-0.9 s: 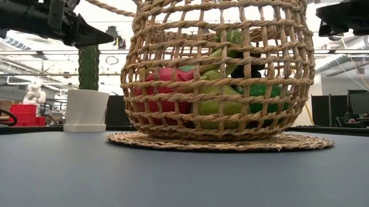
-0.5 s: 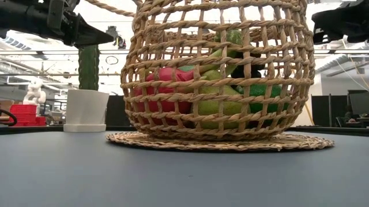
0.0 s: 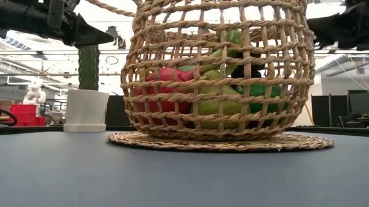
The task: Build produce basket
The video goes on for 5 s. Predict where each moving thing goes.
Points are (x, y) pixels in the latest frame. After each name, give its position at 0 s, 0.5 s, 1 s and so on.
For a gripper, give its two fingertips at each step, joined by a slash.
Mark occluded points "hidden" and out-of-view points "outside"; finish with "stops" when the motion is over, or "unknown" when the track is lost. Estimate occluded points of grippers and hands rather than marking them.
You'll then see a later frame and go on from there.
robot's left gripper: (114, 38)/(114, 37) (114, 38)/(114, 38) (114, 36)/(114, 35) (114, 36)/(114, 36) (105, 31)/(104, 30) (95, 41)/(95, 41) (94, 51)/(93, 51) (85, 45)/(85, 45) (88, 48)/(88, 47) stops
robot's right gripper: (307, 33)/(307, 33) (294, 46)/(294, 46) (293, 52)/(293, 52) (294, 57)/(294, 57) (297, 58)/(297, 58) stops

